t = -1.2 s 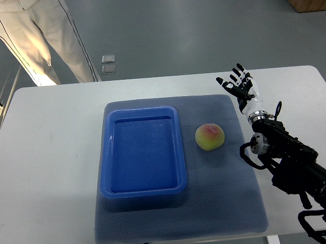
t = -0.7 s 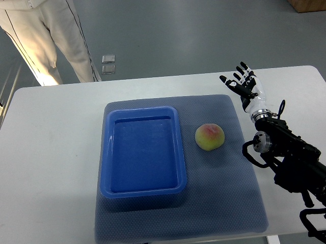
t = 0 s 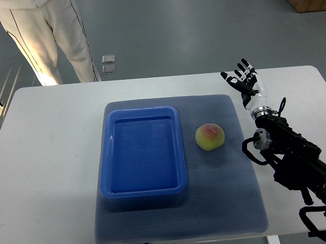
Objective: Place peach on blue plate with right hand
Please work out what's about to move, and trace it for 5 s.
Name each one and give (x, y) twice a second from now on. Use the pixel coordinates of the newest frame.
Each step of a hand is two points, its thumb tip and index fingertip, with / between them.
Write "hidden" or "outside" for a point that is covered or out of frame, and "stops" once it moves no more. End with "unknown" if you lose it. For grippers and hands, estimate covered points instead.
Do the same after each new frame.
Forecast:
yellow-red peach: (210, 137) (210, 137) (210, 137) (210, 137) (210, 137) (210, 137) (210, 137) (210, 137) (208, 135) (195, 123) (146, 139)
black and white robot hand: (222, 74)/(242, 59) (223, 74)/(244, 59) (208, 91)/(218, 59) (222, 115)/(203, 82) (233, 134)/(203, 108) (230, 142)/(197, 120) (223, 146)/(190, 126) (218, 149)/(188, 130) (214, 147)/(191, 133) (200, 136)/(177, 122) (154, 151)/(128, 139)

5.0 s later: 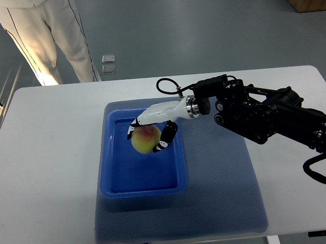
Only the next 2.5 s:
yellow-red peach: (146, 139) (141, 151) (141, 154) stops
black and white robot hand: (154, 151)/(128, 139) (150, 162)/(122, 149) (157, 144)/(127, 118) (181, 102)/(176, 70) (216, 82)/(232, 61) (225, 83)/(243, 69)

